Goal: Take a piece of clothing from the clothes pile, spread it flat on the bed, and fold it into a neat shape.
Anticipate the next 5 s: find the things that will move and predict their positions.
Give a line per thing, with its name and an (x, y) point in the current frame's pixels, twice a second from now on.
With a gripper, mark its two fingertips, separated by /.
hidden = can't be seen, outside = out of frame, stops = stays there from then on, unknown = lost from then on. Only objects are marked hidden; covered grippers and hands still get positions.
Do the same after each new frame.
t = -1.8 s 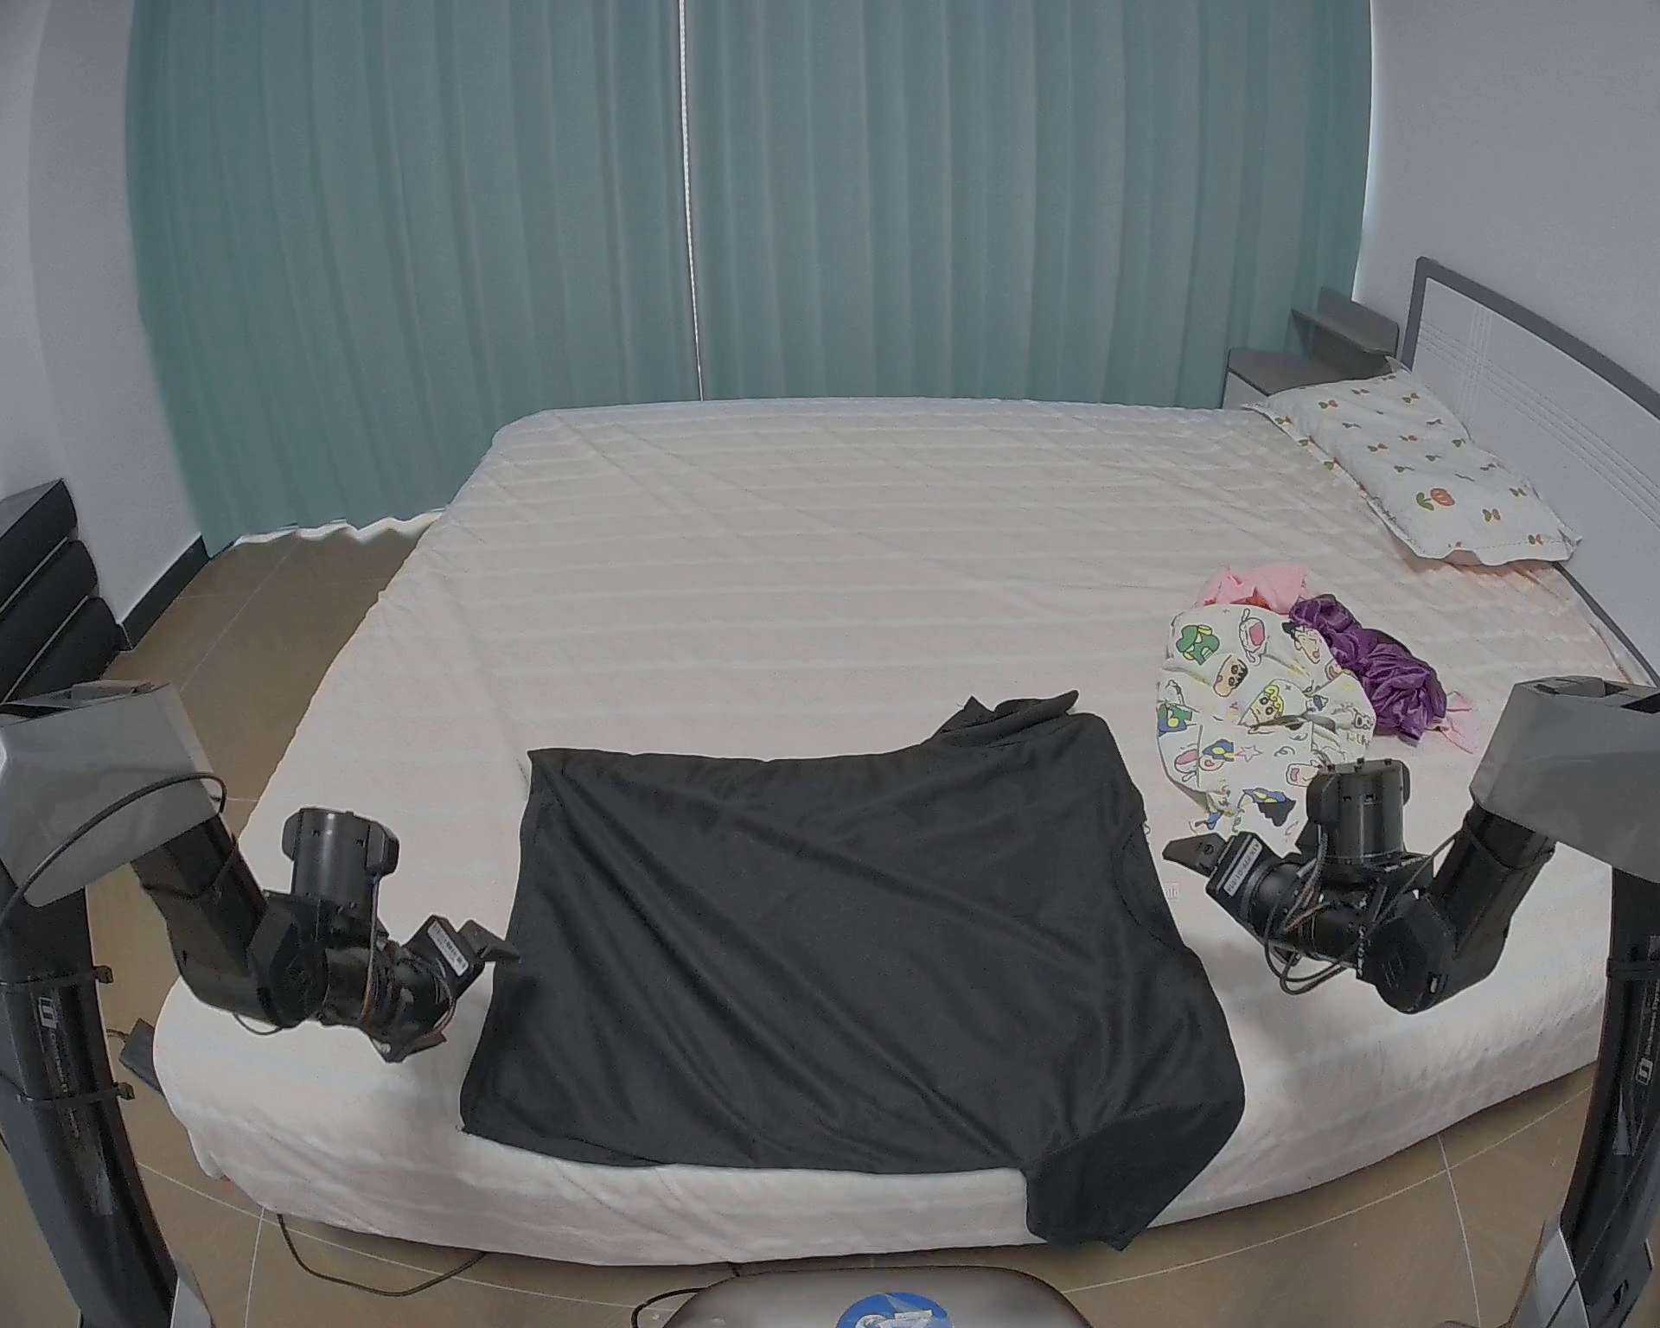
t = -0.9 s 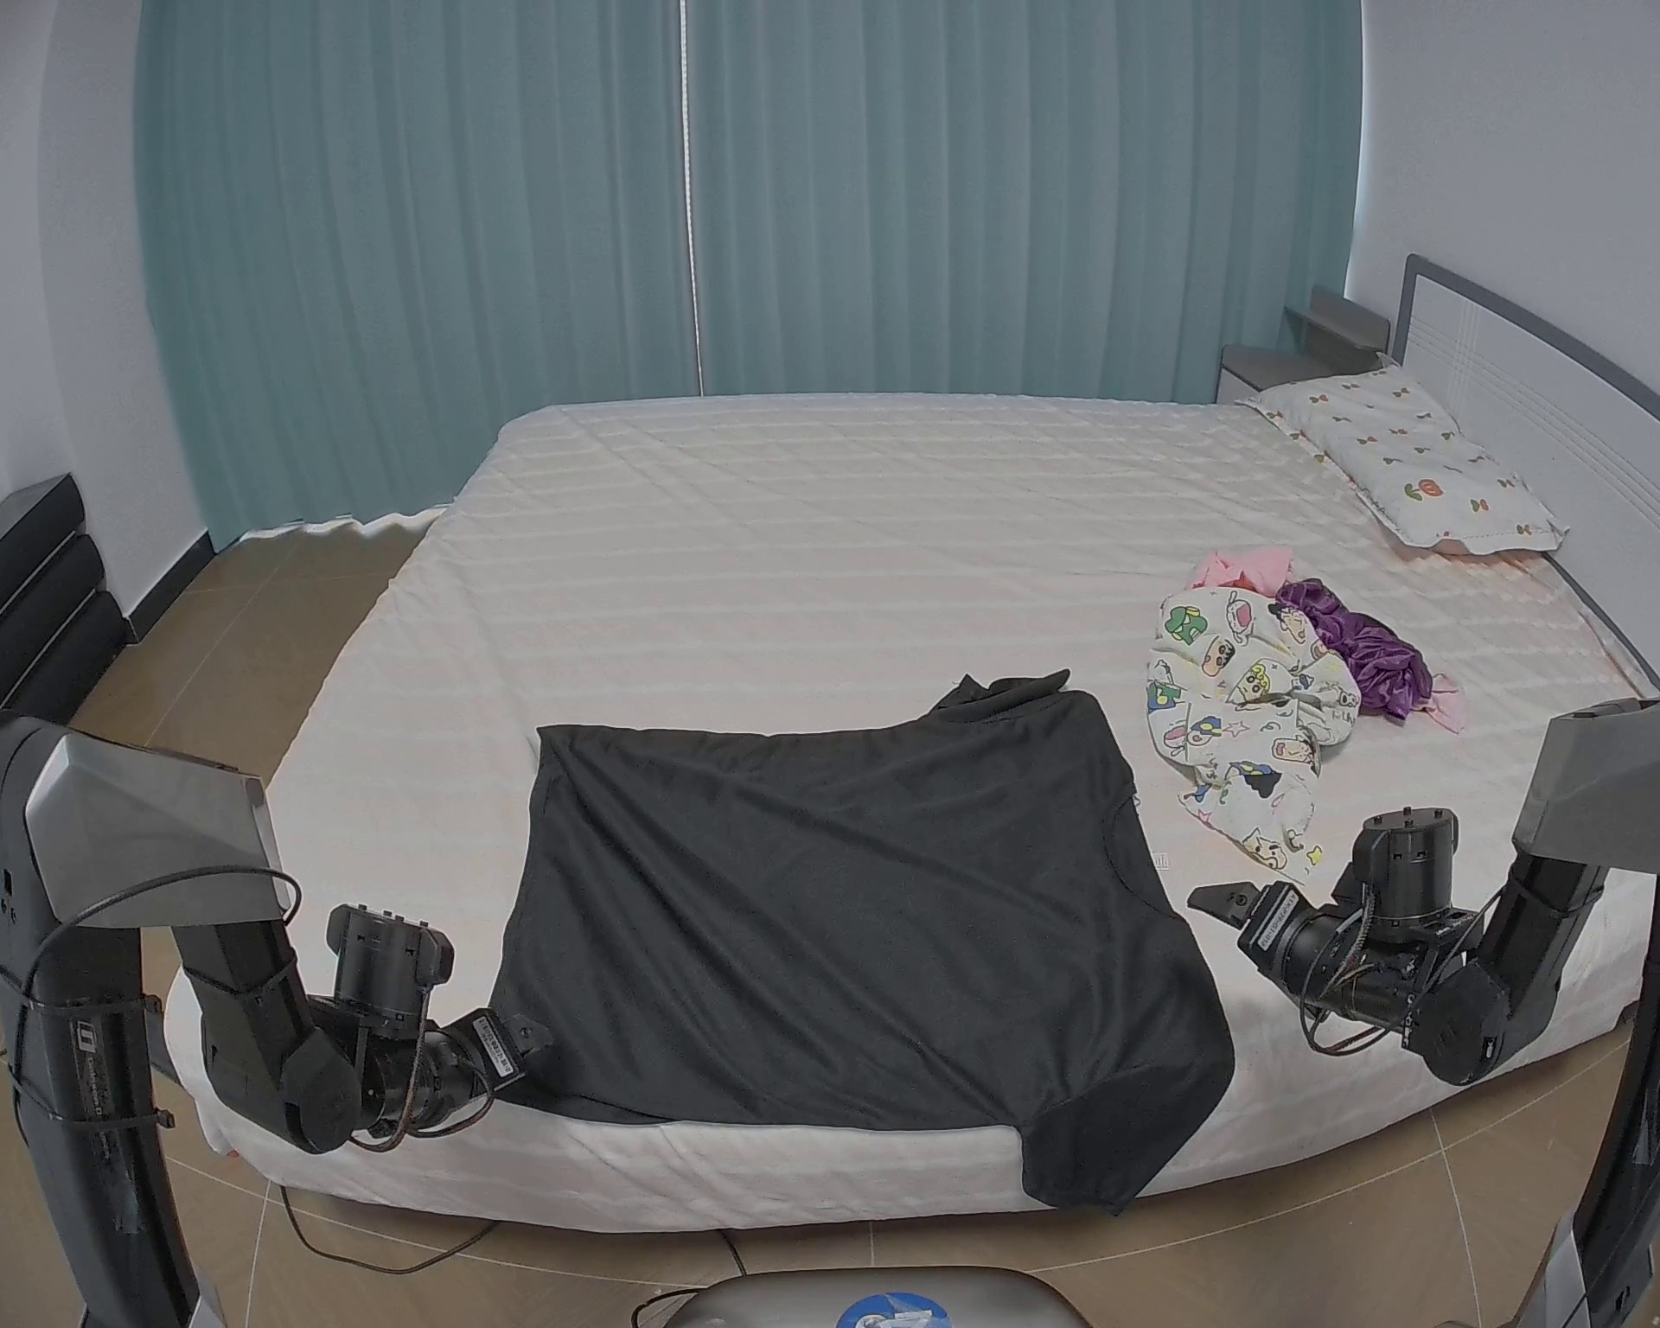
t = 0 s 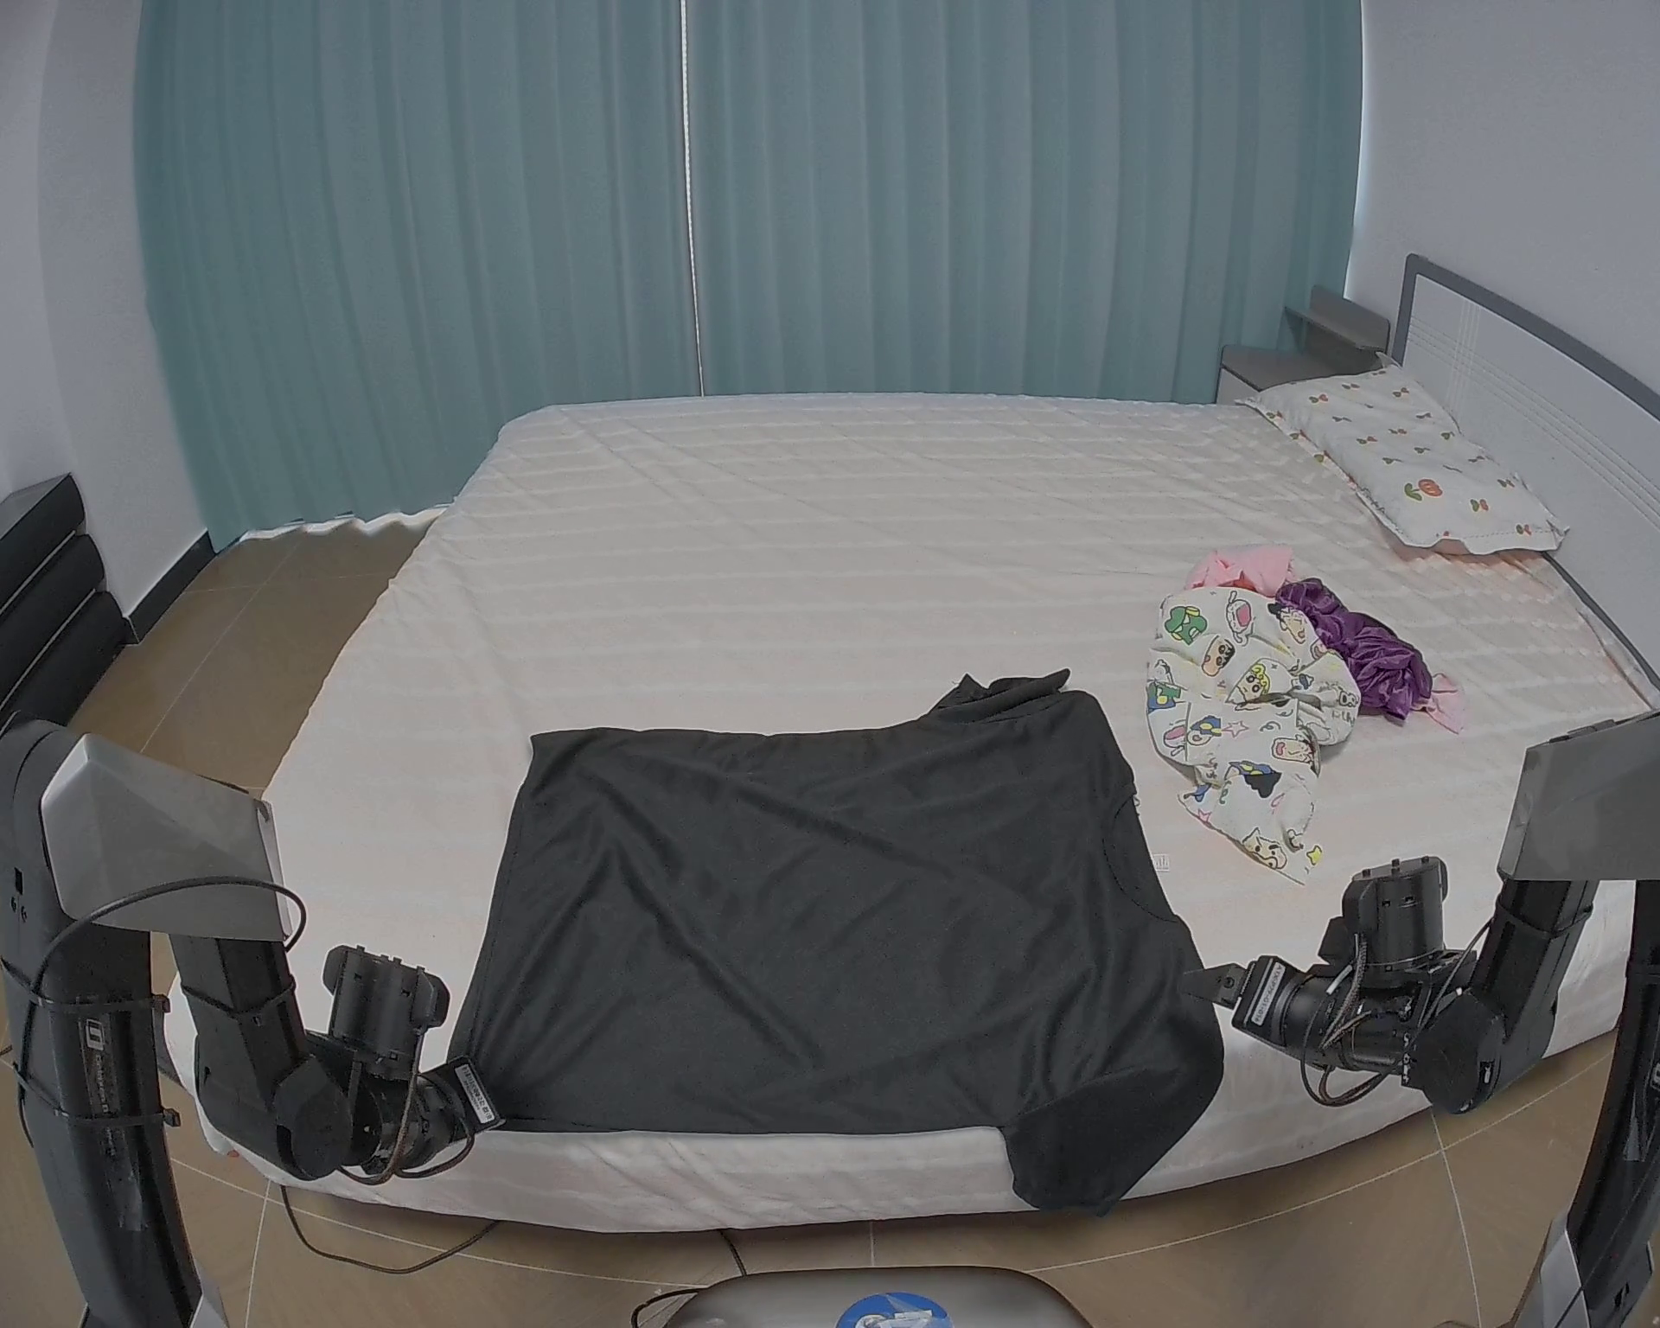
black T-shirt: (859, 934) (840, 936) (851, 940) (863, 944) (874, 952) (879, 972) (879, 946) (879, 945) (886, 974) (887, 953) (889, 928)
robot's left gripper: (458, 1113)/(464, 1110) (438, 1123)/(444, 1121) (442, 1121)/(448, 1119) (452, 1120)/(458, 1118) (477, 1170)/(483, 1169) (468, 1190)/(475, 1189) (469, 1111)/(475, 1109) (462, 1111)/(469, 1109) (445, 1145)/(452, 1144) (451, 1093)/(458, 1092) (457, 988)/(464, 985)
robot's right gripper: (1186, 981)/(1266, 1023) (1140, 1018)/(1225, 1047) (1155, 1036)/(1189, 1042) (1227, 1018)/(1231, 1019) (1261, 1033)/(1266, 1034) (1274, 1059)/(1278, 1060) (1271, 973)/(1276, 974) (1284, 1004)/(1288, 1005) (1302, 1085)/(1307, 1084) (1297, 1033)/(1302, 1033) (1269, 924)/(1273, 924)

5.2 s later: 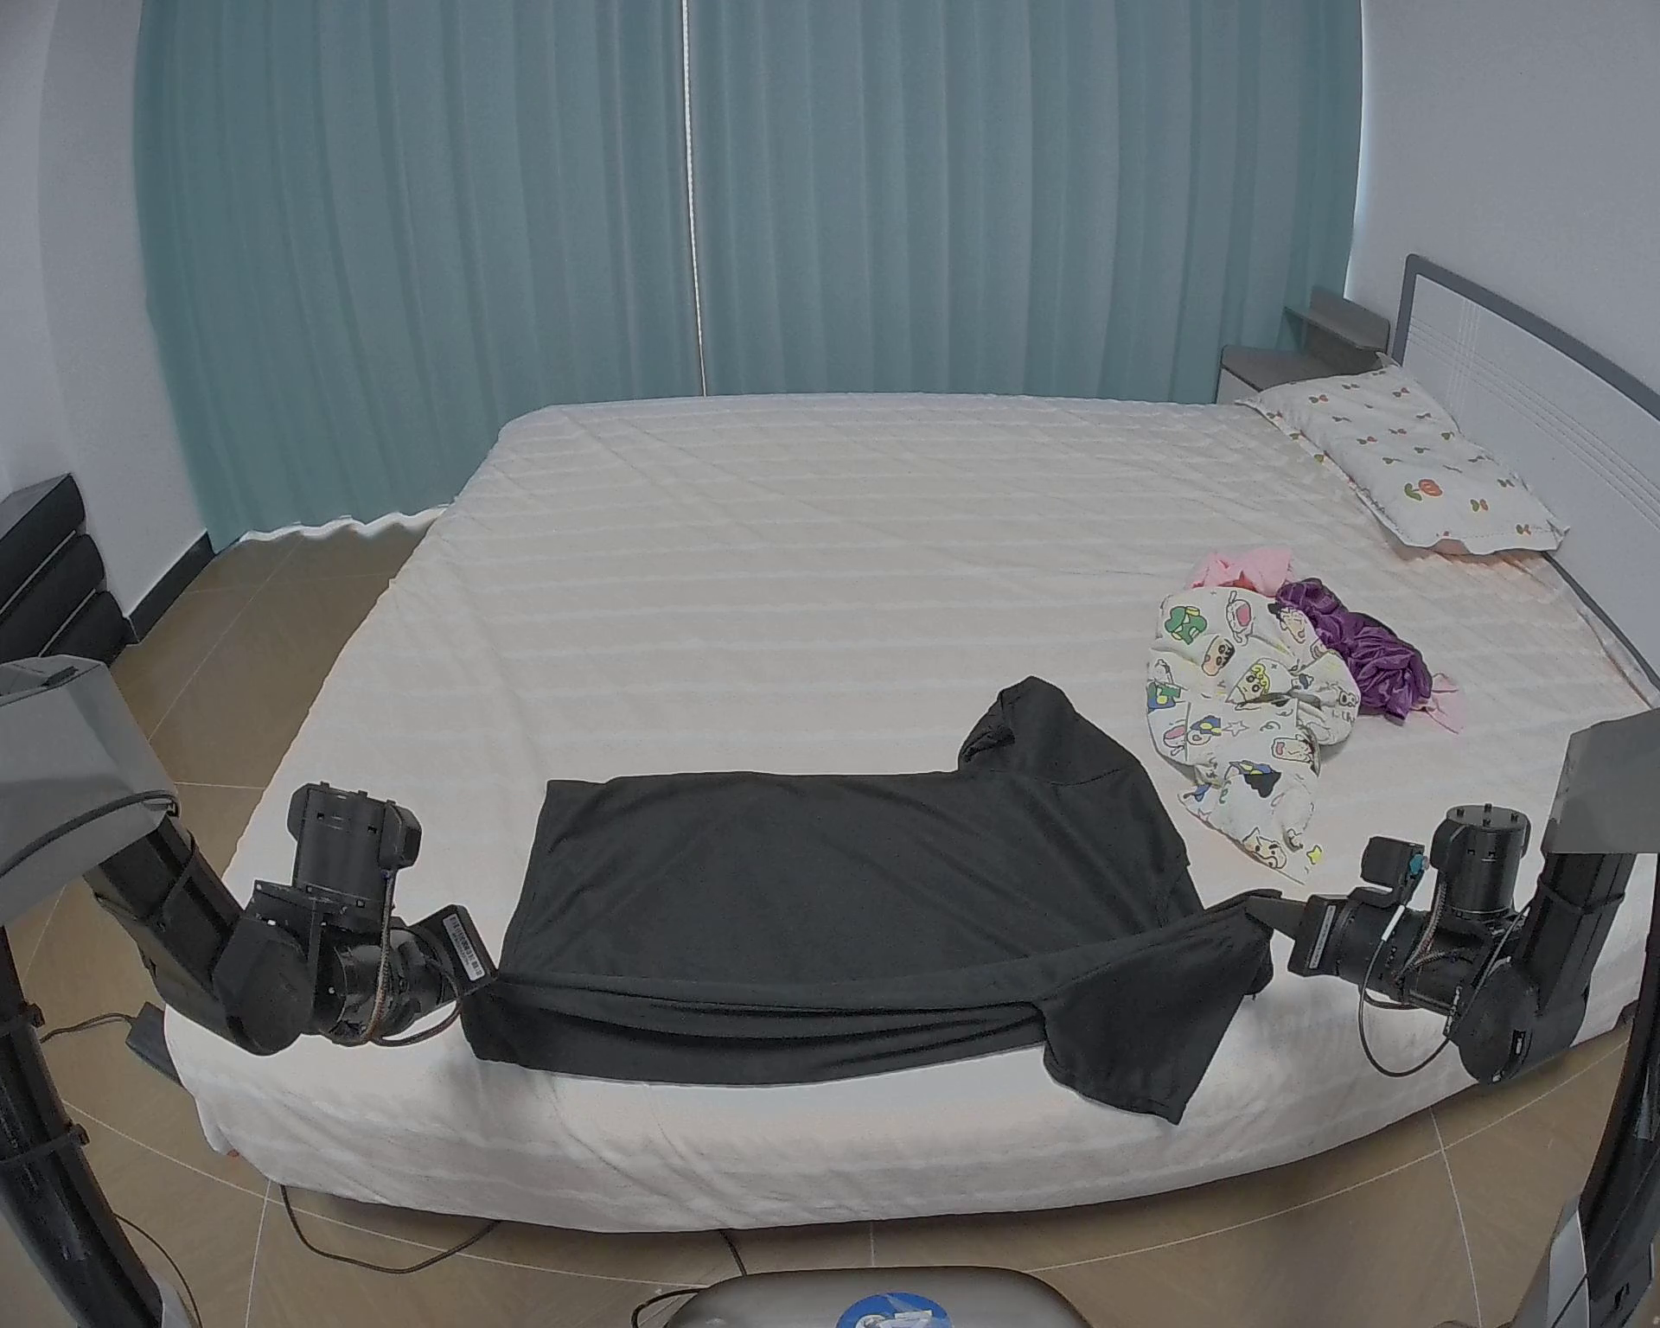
black T-shirt: (890, 921) (895, 929) (900, 938) (900, 962) (898, 973) (894, 954) (880, 935) (877, 925) stops
robot's left gripper: (461, 965)/(467, 962) (431, 950)/(436, 946) (421, 1010)/(427, 1007) (395, 1073)/(401, 1071) (376, 1105)/(383, 1103) (400, 1000)/(407, 998) (448, 933)/(454, 929) (478, 912)/(483, 908) (500, 900)/(506, 895) (506, 906)/(526, 887) (467, 948)/(542, 871)
robot's right gripper: (1256, 892)/(1260, 893) (1289, 929)/(1292, 930) (1291, 1007)/(1294, 1007) (1302, 1071)/(1305, 1070) (1314, 1097)/(1318, 1096) (1285, 1008)/(1289, 1007) (1250, 921)/(1253, 921) (1230, 871)/(1233, 872) (1214, 865)/(1217, 867) (1186, 867)/(1202, 876) (1195, 808)/(1248, 866)

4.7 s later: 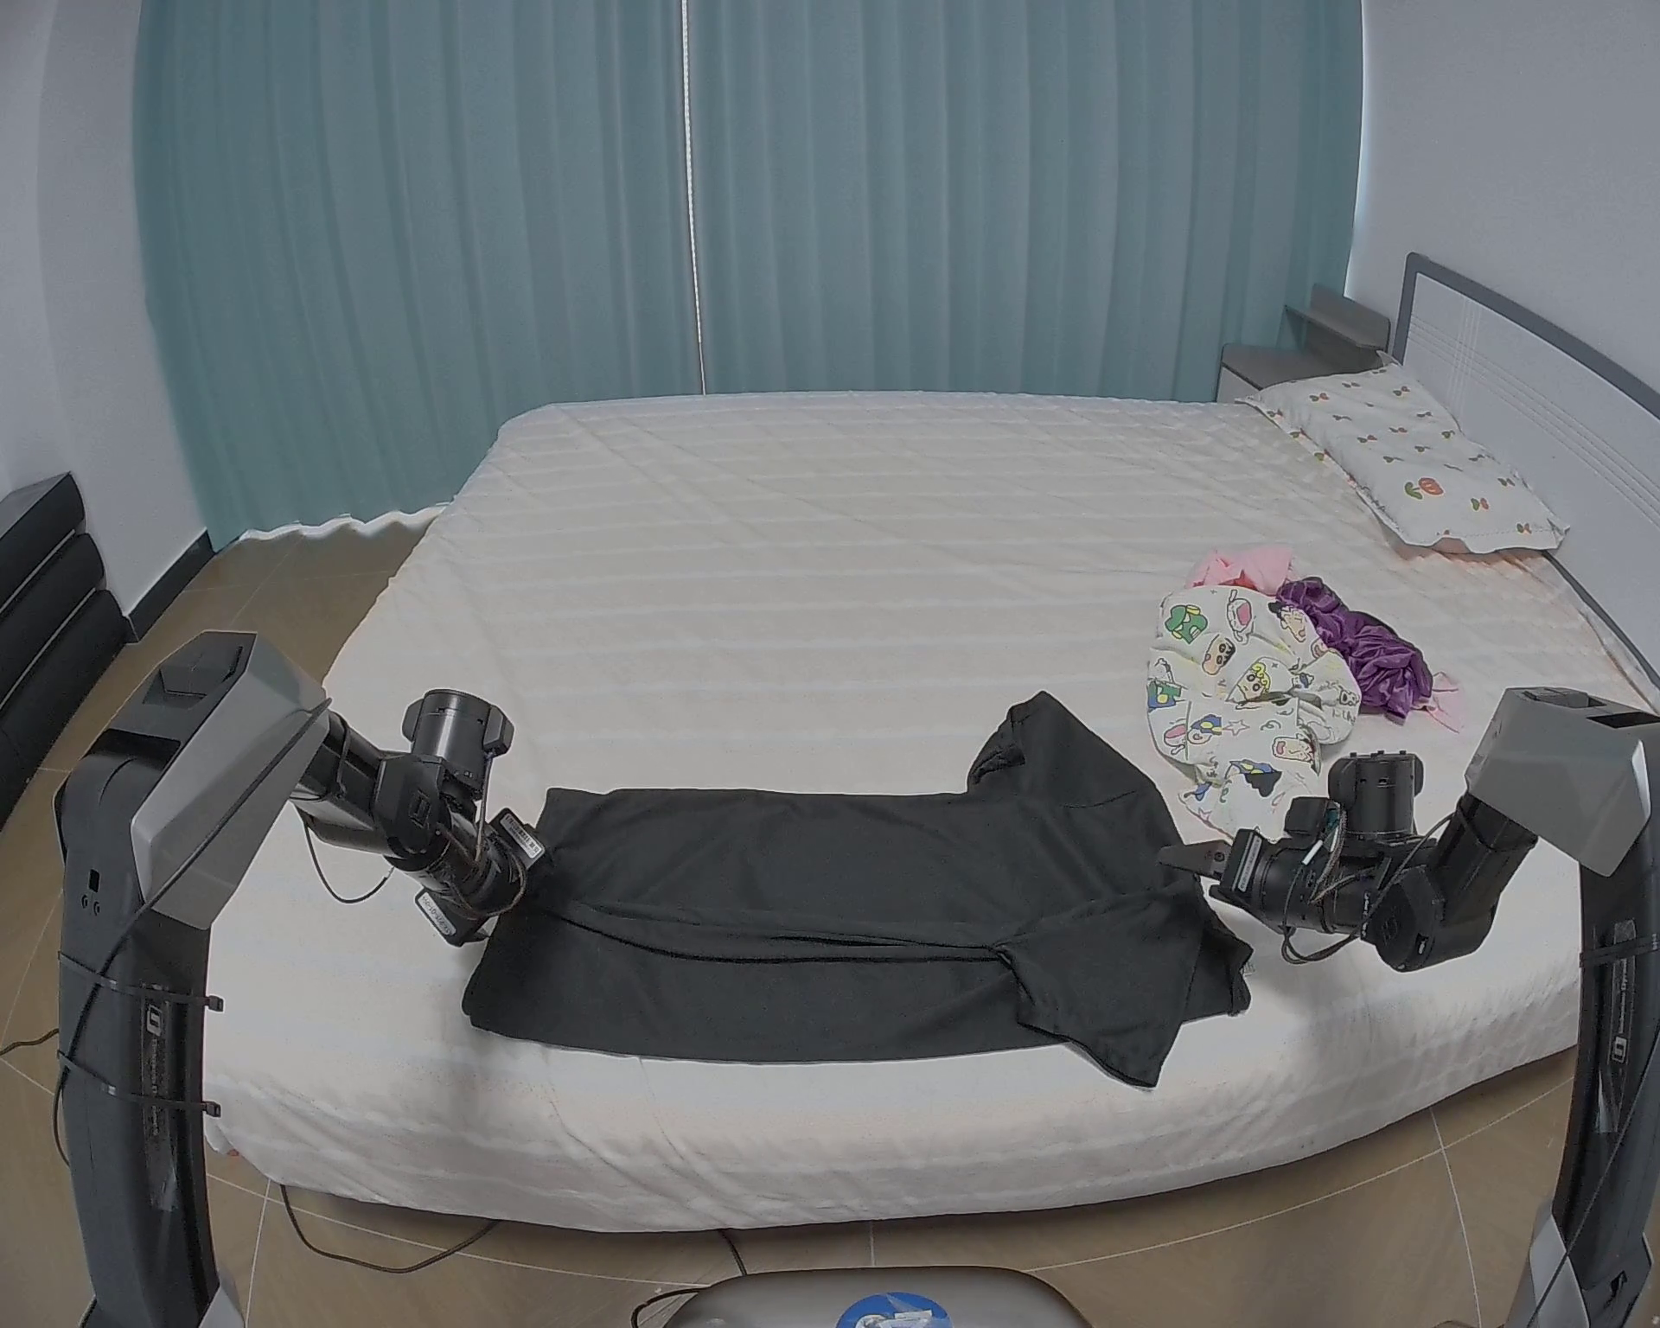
black T-shirt: (871, 918) (871, 918) (871, 934) (871, 970) (871, 988) stops
robot's left gripper: (482, 934)/(551, 866) (458, 971)/(534, 889) (454, 1028)/(527, 937) (452, 1062)/(527, 972) (444, 1081)/(526, 1000) (432, 1080)/(525, 1021) (453, 1092)/(501, 1070) (465, 1107)/(471, 1104) (430, 1119)/(527, 1069) (432, 1075)/(513, 1000) (418, 1054)/(494, 975)
robot's right gripper: (1167, 841)/(1221, 881) (1219, 819)/(1273, 884) (1220, 891)/(1268, 976) (1201, 952)/(1251, 1031) (1187, 988)/(1242, 1064) (1186, 995)/(1243, 1068) (1187, 996)/(1244, 1068) (1187, 1015)/(1247, 1084) (1155, 1068)/(1228, 1125) (1113, 1101)/(1198, 1145) (1096, 1109)/(1183, 1148)

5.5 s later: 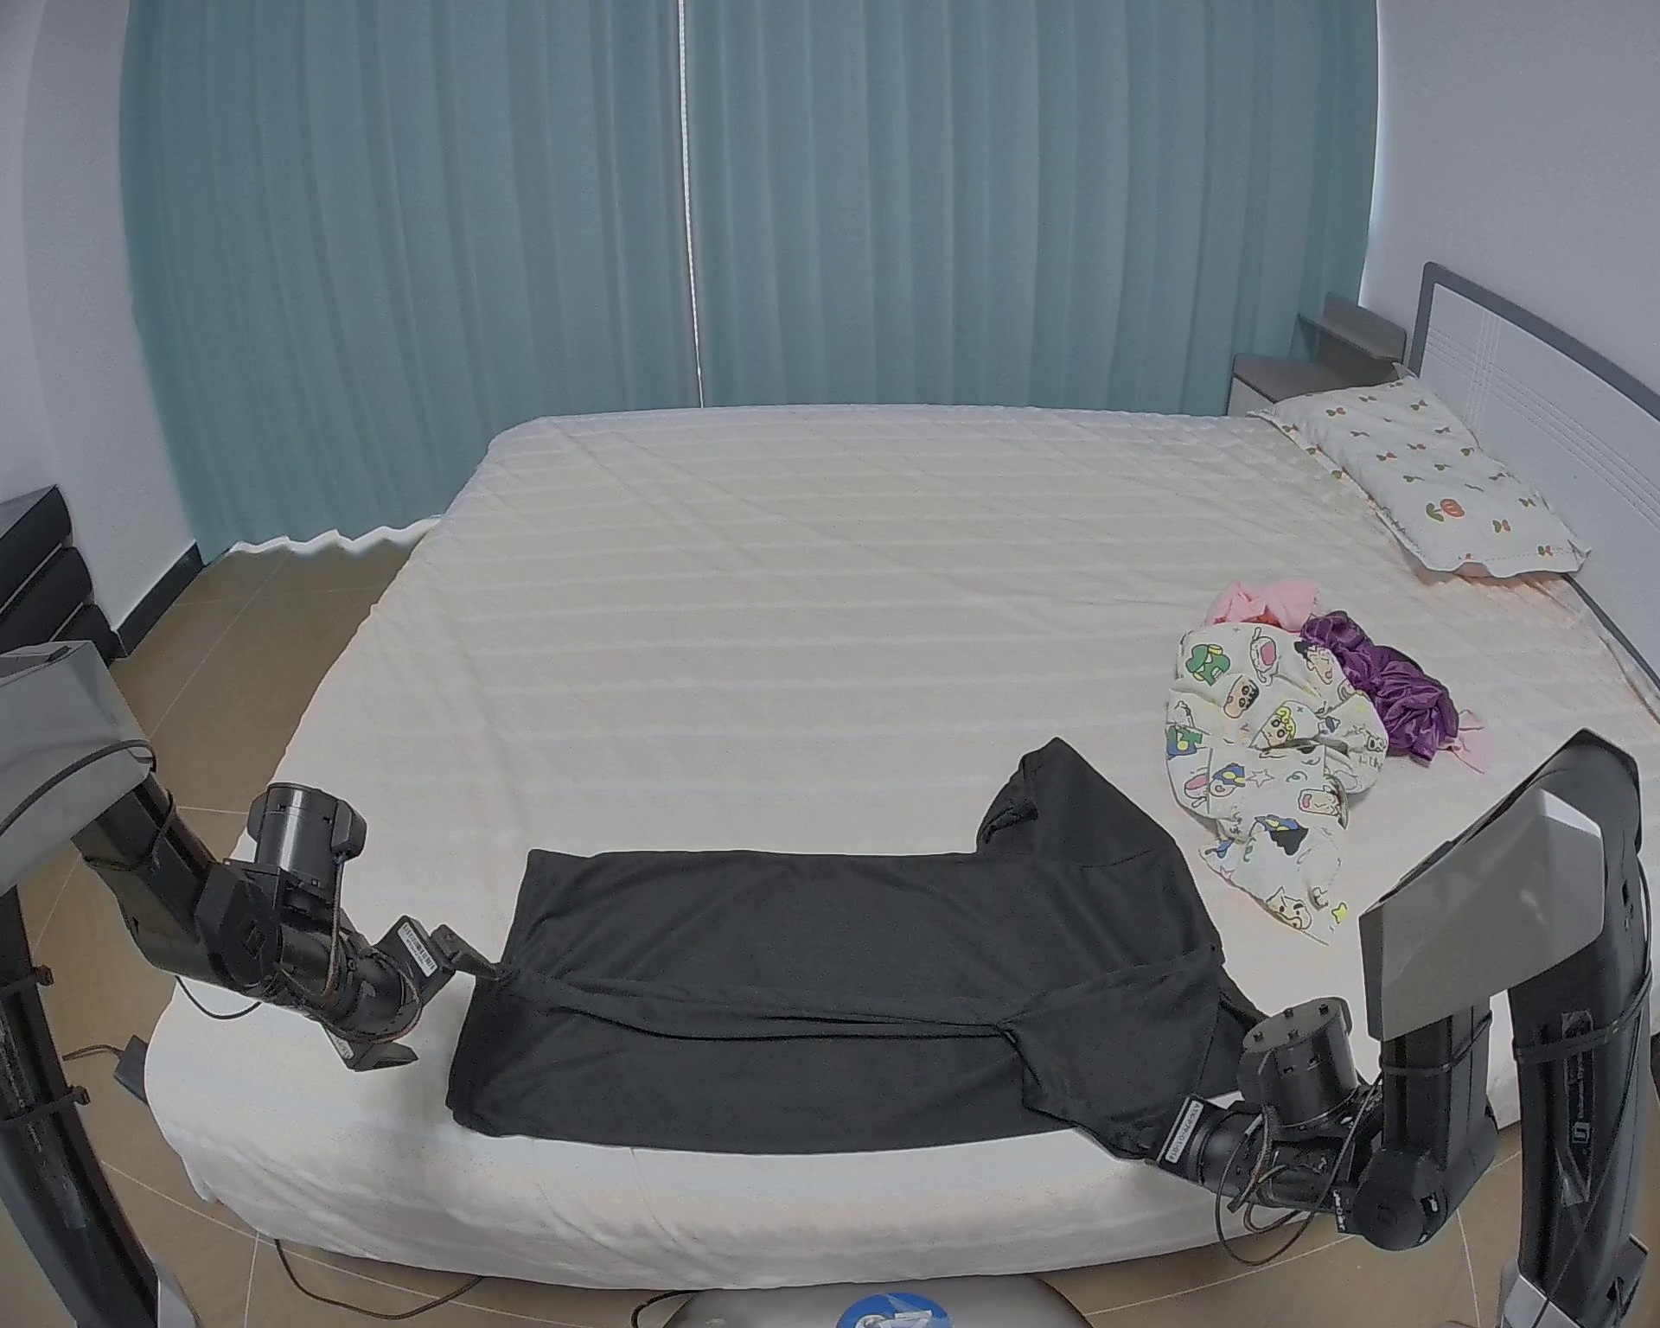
robot's right gripper: (1152, 1125)/(1157, 1128) (1177, 1016)/(1180, 1020) (1160, 937)/(1164, 941) (1147, 893)/(1151, 898) (1162, 909)/(1165, 914) (1206, 998)/(1210, 1002) (1220, 1081)/(1224, 1083) (1208, 1021)/(1213, 1023) (1186, 946)/(1191, 949) (1173, 942)/(1177, 945) (1167, 936)/(1182, 948)

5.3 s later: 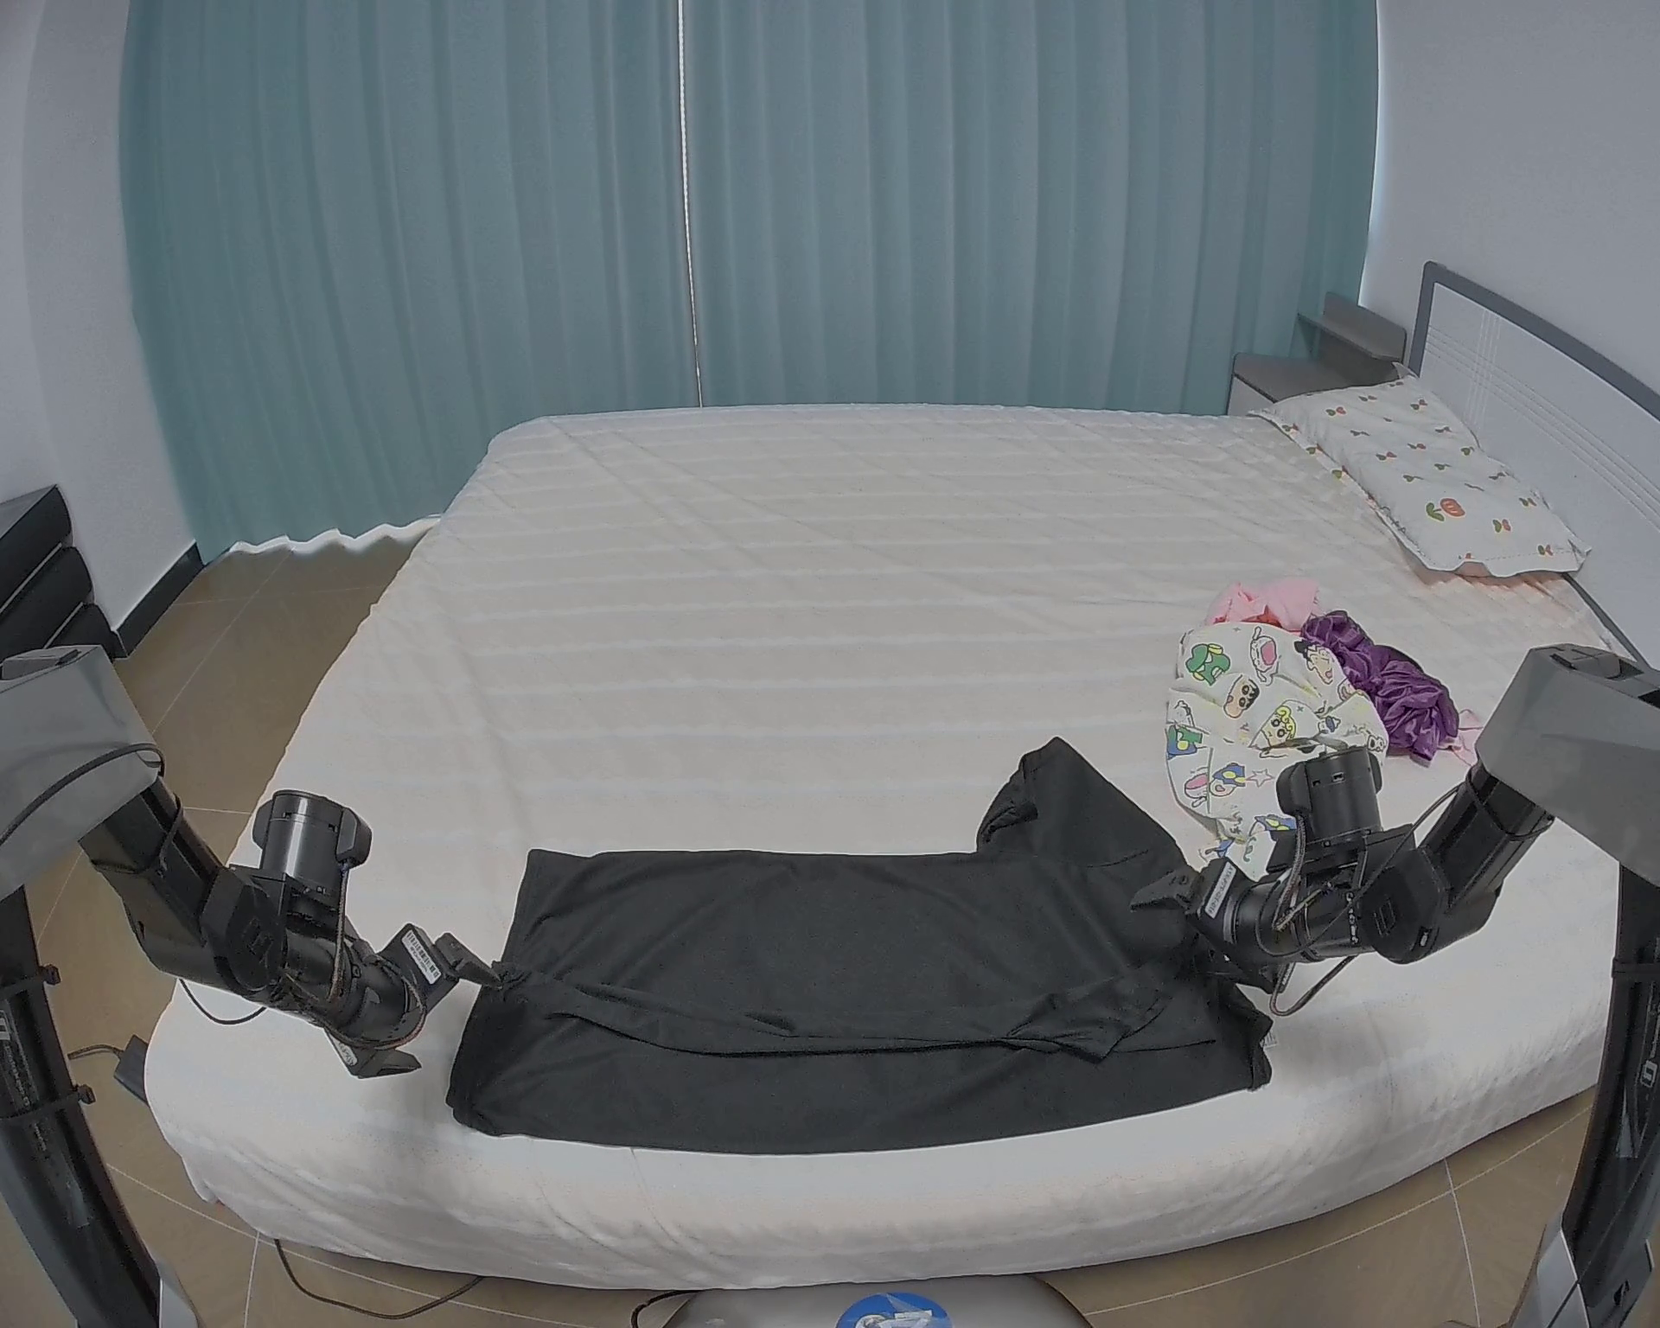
robot's right gripper: (1139, 890)/(1210, 959) (1094, 938)/(1170, 1012) (1051, 977)/(1142, 1034) (1011, 887)/(1094, 953) (1005, 851)/(1083, 918) (1056, 915)/(1141, 978) (1046, 960)/(1137, 1015) (1058, 980)/(1151, 1034) (1037, 959)/(1130, 1011) (1004, 876)/(1091, 933) (1045, 851)/(1125, 912)

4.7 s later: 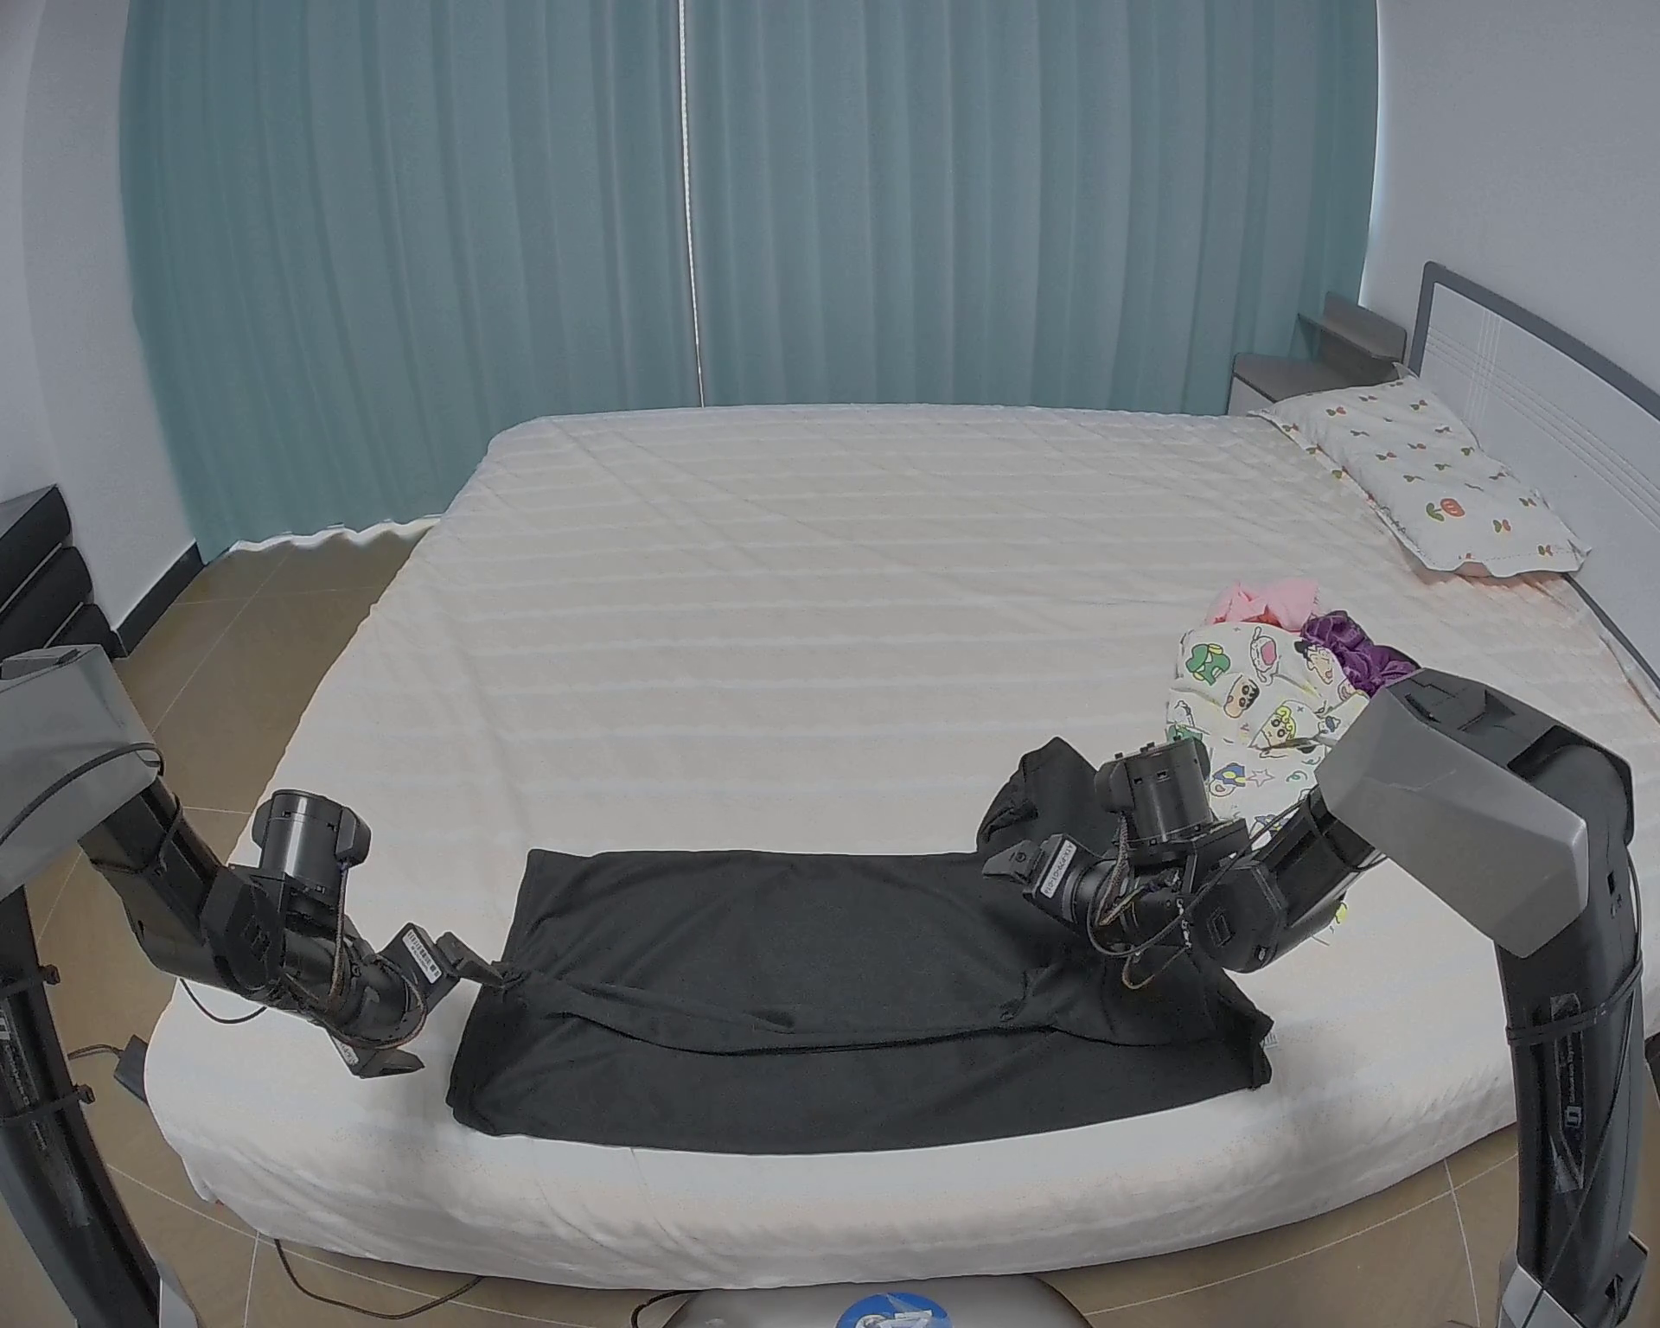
robot's left gripper: (422, 1059)/(498, 980) (422, 1059)/(498, 980) (423, 1055)/(498, 976) (423, 1054)/(498, 974) (423, 1054)/(498, 974) (422, 1044)/(497, 963) (437, 1003)/(513, 924) (479, 986)/(556, 927) (505, 955)/(509, 951) (480, 935)/(484, 931) (476, 932)/(481, 928)
robot's right gripper: (995, 859)/(1078, 917) (1095, 886)/(1177, 943) (1160, 930)/(1238, 977) (1152, 994)/(1233, 1027) (1151, 1003)/(1212, 1022) (1186, 1011)/(1190, 1012) (1192, 976)/(1197, 979) (1195, 975)/(1199, 978) (1196, 936)/(1200, 939) (1199, 915)/(1202, 919) (1201, 907)/(1204, 911)

